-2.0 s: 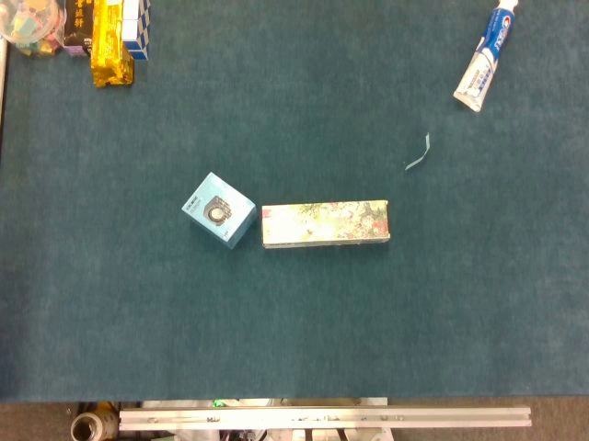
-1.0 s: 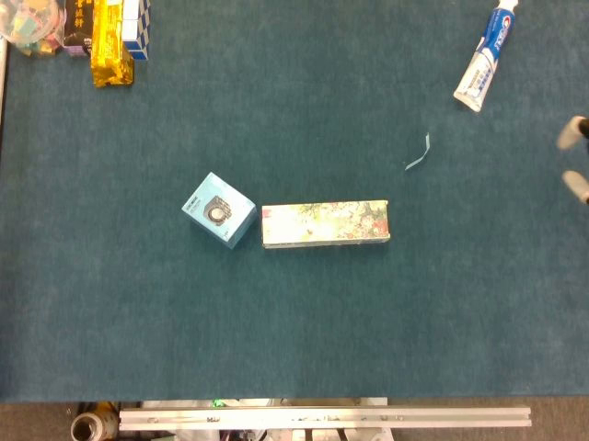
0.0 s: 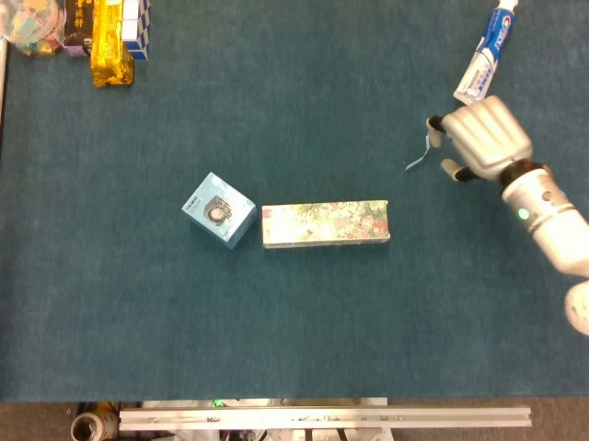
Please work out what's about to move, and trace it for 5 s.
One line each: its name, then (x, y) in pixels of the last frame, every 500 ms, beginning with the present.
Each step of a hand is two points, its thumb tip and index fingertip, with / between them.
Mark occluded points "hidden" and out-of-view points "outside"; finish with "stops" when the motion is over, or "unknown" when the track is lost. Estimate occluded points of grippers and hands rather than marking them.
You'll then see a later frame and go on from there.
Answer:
light blue sticky paper strip: (421, 155) (421, 155) (421, 155) (422, 158) (417, 163) (388, 182) (356, 206) (346, 215) (336, 219) (325, 220) (327, 220)
white robot hand: (444, 163)/(436, 145) (429, 168)/(421, 153) (418, 170)/(413, 158) (415, 168)/(412, 161) (410, 170)/(408, 164) (381, 192)/(381, 185) (349, 217)/(349, 210) (338, 226)/(337, 218) (327, 230)/(326, 223) (311, 229)/(305, 210) (318, 221)/(303, 187)

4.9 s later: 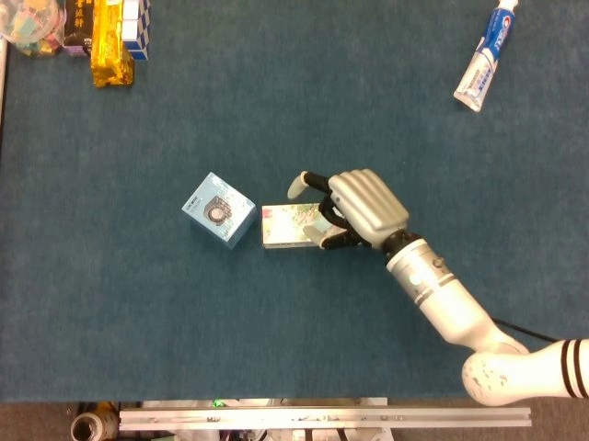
white robot hand: (306, 229)/(291, 196) (365, 187)/(352, 153) (456, 179)/(438, 153) (427, 194)/(402, 191) (364, 209)/(345, 211) (355, 212)/(338, 213) (354, 212)/(336, 214) (357, 212)/(339, 214) (363, 209)/(346, 210) (366, 204)/(350, 206) (357, 209)/(341, 210)

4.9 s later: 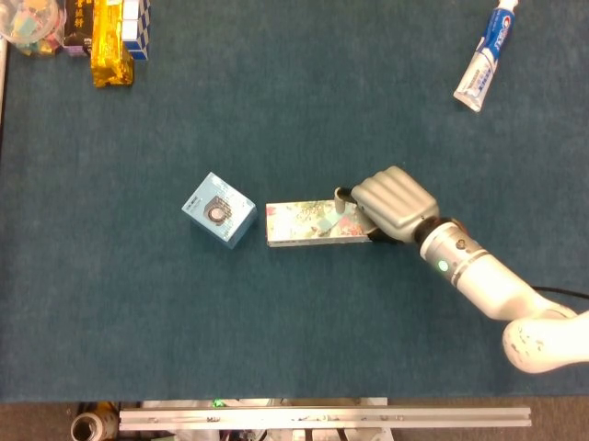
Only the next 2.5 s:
white robot hand: (356, 210)/(340, 211) (362, 201)/(345, 203) (358, 202)/(342, 204) (357, 202)/(341, 205) (368, 194)/(351, 194) (438, 149)/(421, 128)

